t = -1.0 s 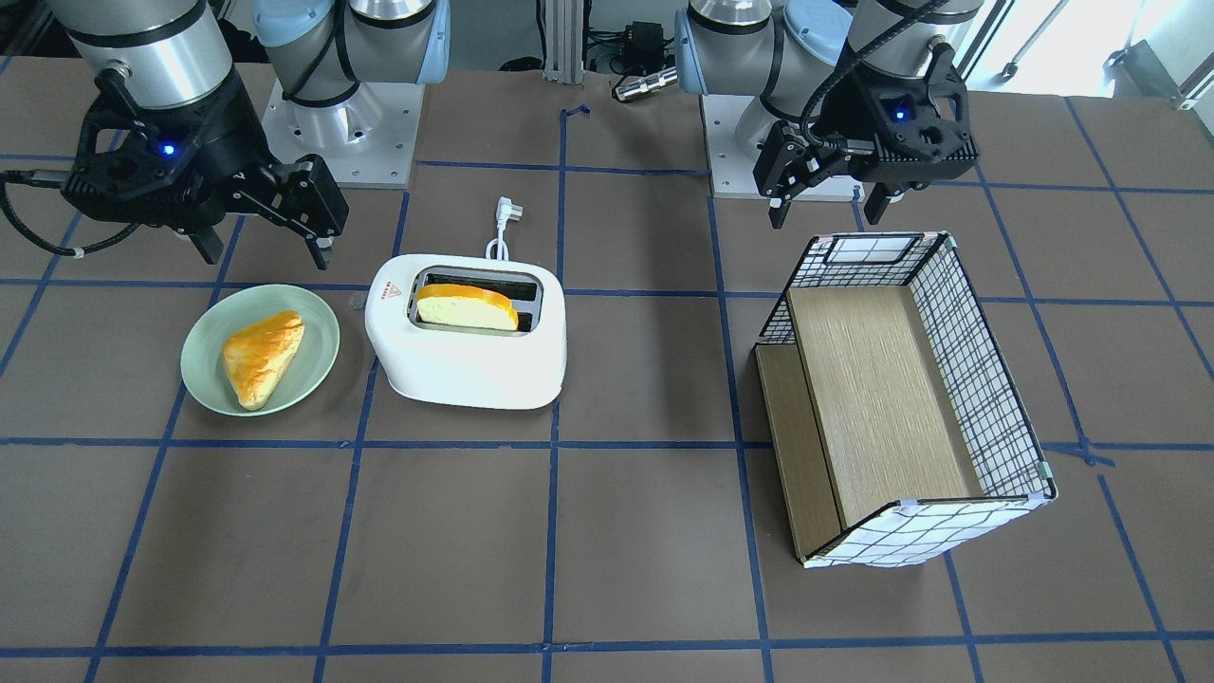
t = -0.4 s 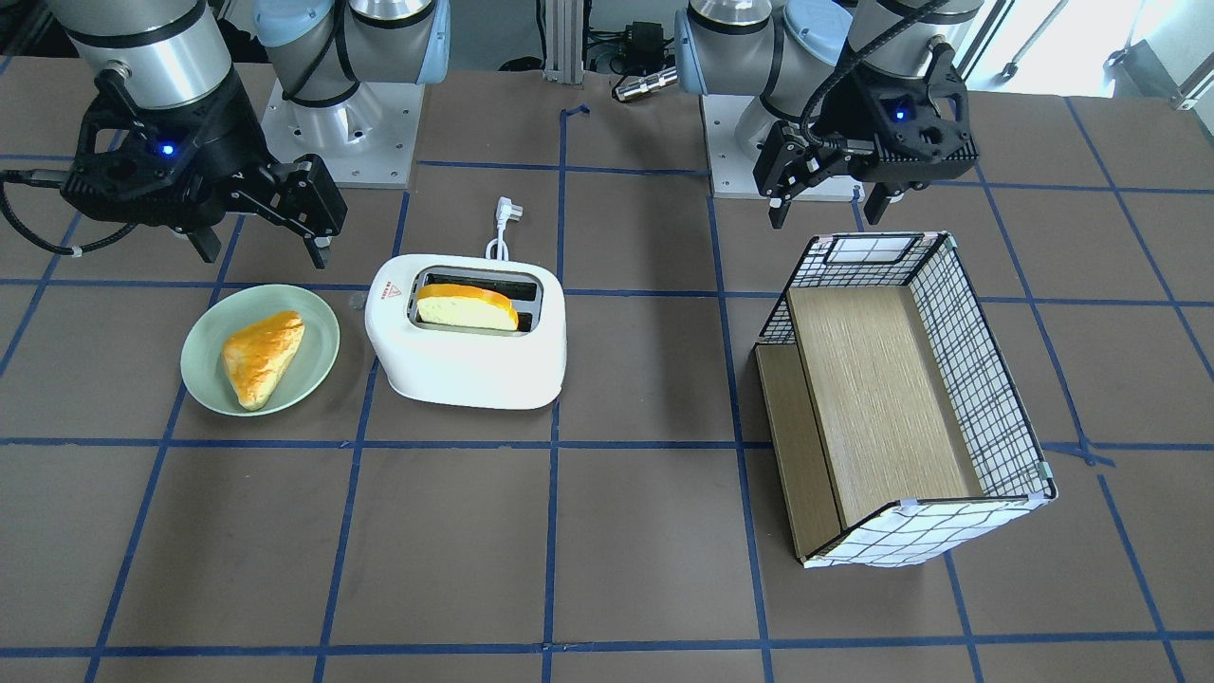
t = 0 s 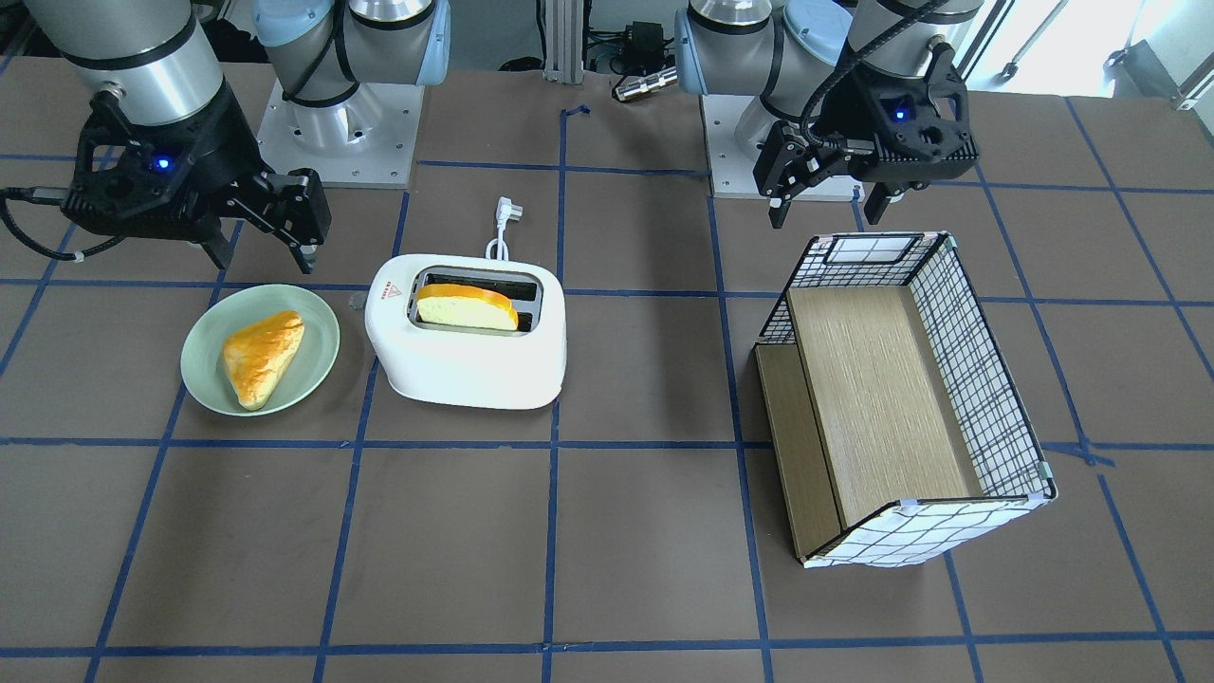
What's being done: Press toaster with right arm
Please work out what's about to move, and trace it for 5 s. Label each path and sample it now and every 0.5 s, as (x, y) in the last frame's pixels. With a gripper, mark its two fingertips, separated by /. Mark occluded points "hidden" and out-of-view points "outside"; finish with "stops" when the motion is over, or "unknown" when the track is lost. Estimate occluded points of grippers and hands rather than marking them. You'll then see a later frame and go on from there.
robot's right gripper: (319, 267)/(225, 261) (265, 273)/(254, 274) (307, 279)/(307, 279) (330, 279)/(329, 279) (351, 297)/(351, 297) (355, 302)/(354, 302) (356, 306)/(356, 306) (358, 308)/(358, 308) (365, 314)/(364, 314) (365, 320)/(365, 320) (363, 327)/(363, 327)

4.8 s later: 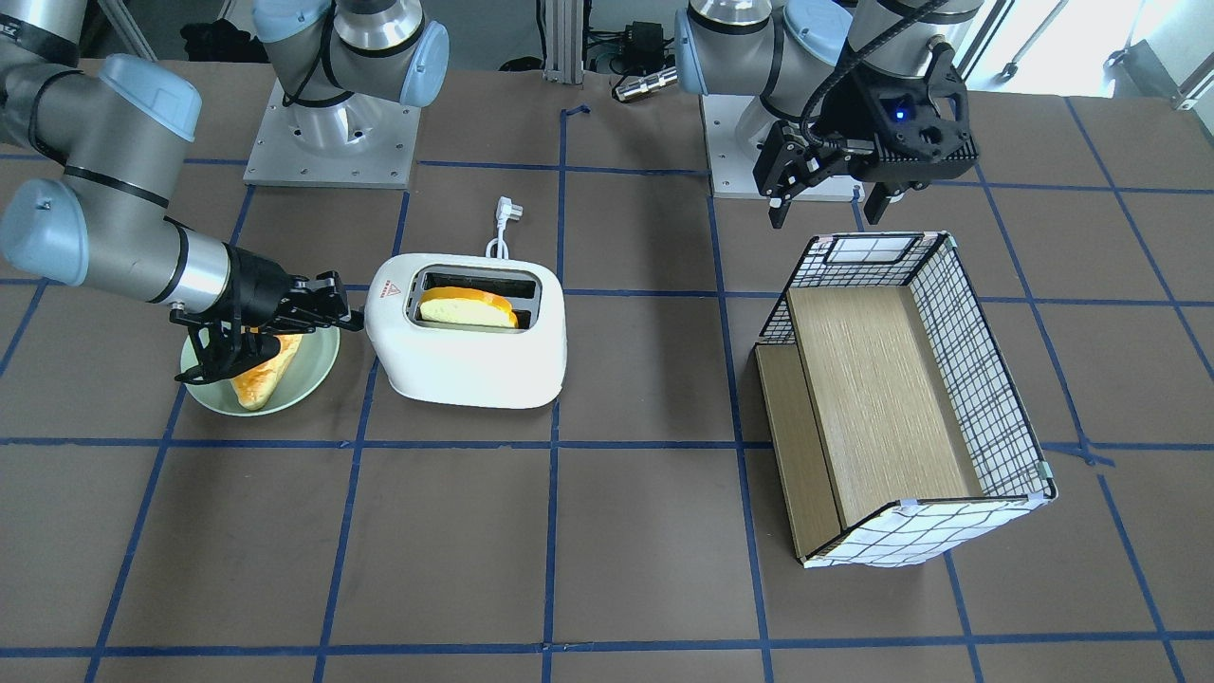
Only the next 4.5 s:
grey toaster lever: (362, 324) (363, 327) (364, 329) (364, 332) (361, 311) (358, 292) stops
robot's right gripper: (364, 324)/(363, 324) (364, 328)/(364, 328) (365, 328)/(365, 329) (365, 331)/(365, 331) (363, 333)/(362, 333) (329, 320)/(328, 320) (226, 275)/(225, 275) (211, 256)/(175, 251) (280, 268)/(211, 253) (303, 271)/(227, 252)

